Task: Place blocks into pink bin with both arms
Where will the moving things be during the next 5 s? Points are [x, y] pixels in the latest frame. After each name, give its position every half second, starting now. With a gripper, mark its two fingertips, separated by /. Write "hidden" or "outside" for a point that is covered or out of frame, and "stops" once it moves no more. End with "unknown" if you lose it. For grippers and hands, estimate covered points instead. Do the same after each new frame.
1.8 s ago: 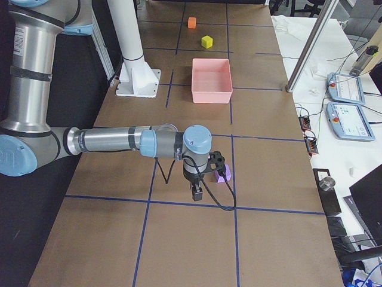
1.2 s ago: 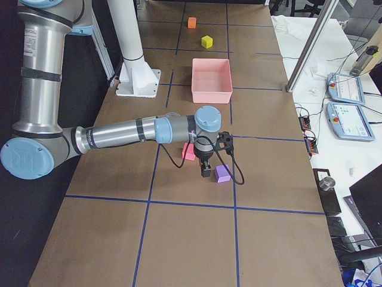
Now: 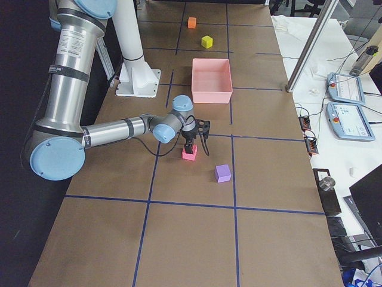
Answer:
red-pink block: [189, 152] [189, 152] [189, 152] [196, 125] [202, 99] [206, 81] [206, 81] [204, 83] [202, 84] [201, 85] hidden
robot's left gripper: outside outside outside outside outside outside outside outside [220, 4]/[214, 9] [215, 23]/[207, 26] [209, 36]/[202, 39]
robot's right gripper: [195, 139]/[192, 153] [190, 144]/[187, 158] [188, 148]/[187, 157] [191, 126]/[190, 135] [202, 96]/[201, 105] [206, 74]/[205, 81] [206, 68]/[205, 78] [209, 70]/[208, 81] [216, 83]/[217, 94] [214, 106]/[219, 119] [208, 123]/[216, 137]

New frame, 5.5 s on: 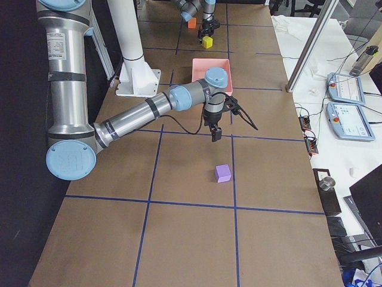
yellow block: [207, 42] [209, 43] [211, 43] [212, 51] [212, 72] [212, 80] stops
purple block: [223, 173] [223, 173] [223, 173] [223, 173] [223, 173] [223, 173] [223, 173] [223, 173] [223, 173] [225, 164] [227, 139]
robot's left gripper: [208, 41]/[201, 44] [208, 43]/[202, 45] [212, 43]/[208, 45] [215, 50]/[212, 53] [211, 57]/[208, 61] [211, 57]/[208, 62] [210, 57]/[208, 62] [210, 57]/[207, 62] [210, 57]/[207, 62] [210, 57]/[207, 62] [211, 53]/[206, 58]
robot's right gripper: [207, 126]/[214, 141] [206, 127]/[213, 141] [204, 131]/[212, 146] [203, 140]/[212, 155] [201, 149]/[212, 165] [209, 162]/[219, 178] [218, 162]/[226, 177] [218, 163]/[227, 178] [216, 168]/[224, 180] [221, 158]/[226, 167] [226, 134]/[229, 143]

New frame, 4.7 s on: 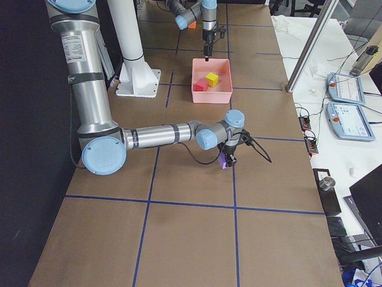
purple block: [226, 160] [227, 128] [222, 102] [214, 78] [217, 83] [220, 88] [222, 91] stops
robot's left gripper: [210, 56]/[207, 61] [212, 49]/[208, 54] [219, 39]/[214, 43] [222, 31]/[215, 35] [218, 23]/[212, 27] [207, 12]/[204, 17] [200, 11]/[198, 16] [195, 11]/[194, 16] [193, 14]/[192, 19] [192, 17]/[190, 22] [192, 20]/[190, 25]
robot's right gripper: [223, 151]/[228, 160] [225, 125]/[228, 134] [222, 99]/[223, 108] [213, 78]/[212, 85] [207, 72]/[206, 82] [210, 73]/[210, 84] [212, 79]/[211, 90] [211, 81]/[211, 92] [211, 82]/[211, 93] stops

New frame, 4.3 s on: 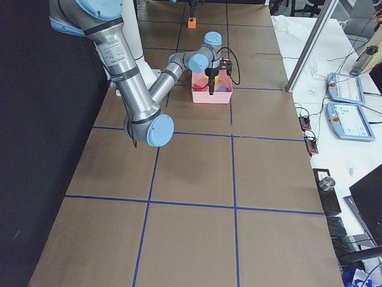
orange block: [192, 23] [194, 23] [196, 24] [198, 25] [205, 26] [212, 27] [211, 43] [204, 67] [202, 75] stops
robot's left gripper: [192, 16]/[191, 21] [192, 19]/[190, 24] [192, 21]/[191, 25] [198, 23]/[196, 27] [206, 25]/[205, 28] [214, 27]/[213, 30] [208, 47]/[208, 51] [208, 53]/[209, 61] [209, 45]/[208, 52] [219, 24]/[216, 31] outside/[218, 6]
robot's right gripper: [211, 84]/[211, 95] [211, 85]/[211, 96] [211, 85]/[211, 96] [212, 84]/[212, 95] [214, 88]/[216, 100] [218, 105]/[223, 117] [218, 126]/[226, 140] [213, 139]/[222, 154] [203, 158]/[212, 175] [185, 178]/[193, 197] [181, 182]/[187, 203]

